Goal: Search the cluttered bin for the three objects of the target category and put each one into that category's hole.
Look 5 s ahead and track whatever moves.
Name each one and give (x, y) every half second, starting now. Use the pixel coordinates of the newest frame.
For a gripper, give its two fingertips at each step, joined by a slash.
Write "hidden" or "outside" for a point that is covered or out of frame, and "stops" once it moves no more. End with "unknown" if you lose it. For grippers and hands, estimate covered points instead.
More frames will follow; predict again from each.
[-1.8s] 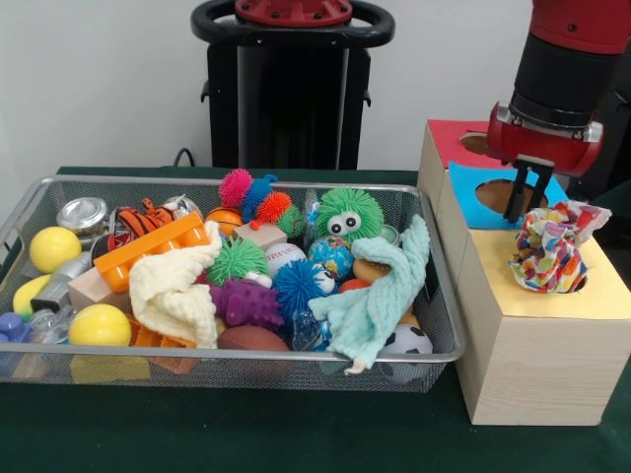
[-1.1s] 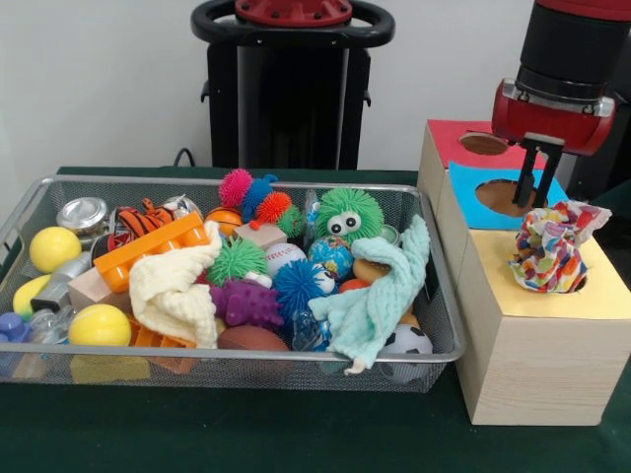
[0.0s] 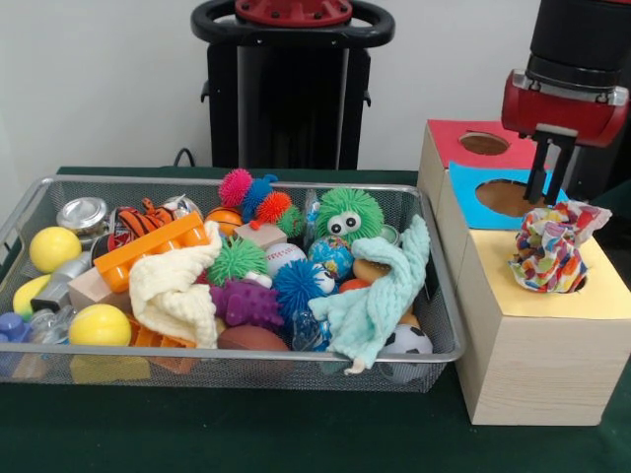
crumpled colorful polka-dot paper: (553, 246) (553, 246) (553, 246) (553, 246) (553, 246) (553, 247) (554, 249) (554, 266) (559, 272) (567, 261) (564, 254)
gripper: (529, 202)/(529, 202) (552, 200)/(552, 200) (566, 192)/(566, 192) (576, 190)/(576, 190) (549, 210)/(549, 210) (537, 216)/(537, 216) (531, 246)/(531, 246) (538, 303)/(538, 303) (550, 311)/(550, 311) (564, 296)/(564, 296) (554, 280)/(554, 280)

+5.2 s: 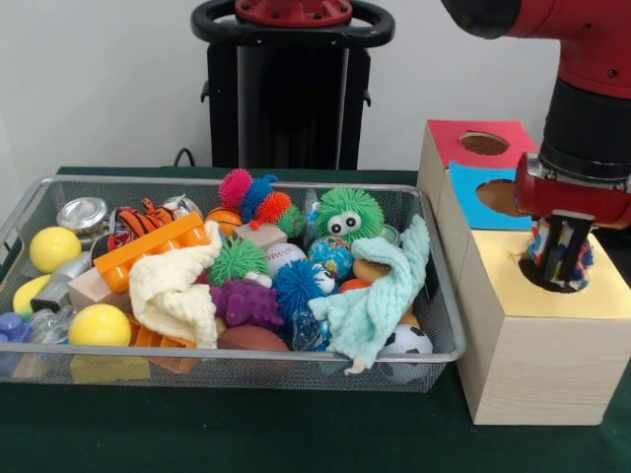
crumpled colorful polka-dot paper: (562, 251) (559, 255) hidden hidden hidden (553, 262) (554, 249) (555, 245) stops
gripper: (543, 278)/(543, 278) (534, 287)/(534, 287) (504, 322)/(504, 322) (509, 330)/(509, 330) (514, 335)/(514, 335) (525, 304)/(525, 304) (541, 271)/(541, 271) (560, 249)/(560, 249) (550, 242)/(550, 242) (531, 224)/(531, 224) (538, 193)/(538, 193)

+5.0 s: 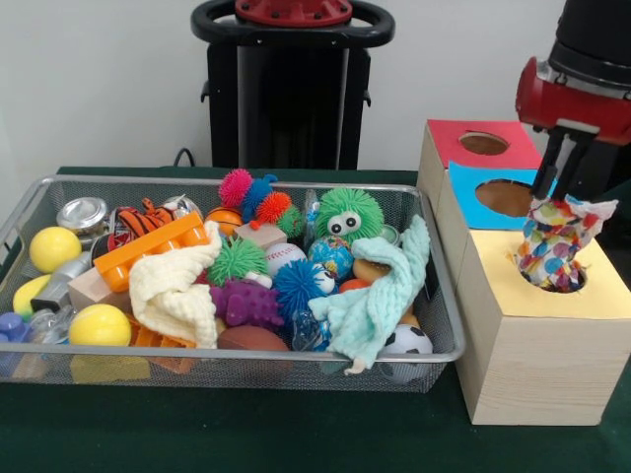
crumpled colorful polka-dot paper: (557, 241) (557, 249) (557, 249) (557, 249) (560, 254) (568, 274) stops
gripper: (538, 193)/(538, 193) (565, 159)/(565, 159) (565, 158)/(565, 158) (546, 186)/(546, 186) (537, 231)/(537, 231) (556, 273)/(556, 273) (552, 286)/(552, 286) (524, 294)/(524, 294) (521, 296)/(521, 296) (526, 275)/(526, 275) (540, 213)/(540, 213)

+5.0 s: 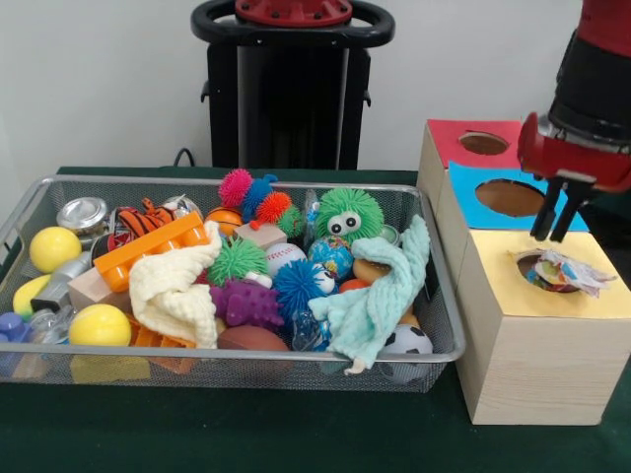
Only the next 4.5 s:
crumpled colorful polka-dot paper: (564, 273) (564, 273) (564, 273) (563, 274) (561, 275) (555, 277) (550, 282) hidden hidden (542, 283)
gripper: (540, 213)/(540, 213) (535, 204)/(535, 204) (524, 262)/(524, 262) (550, 273)/(550, 273) (574, 275)/(574, 275) (552, 280)/(552, 280) (536, 289)/(536, 289) (525, 310)/(525, 310) (540, 294)/(540, 294) (563, 229)/(563, 229)

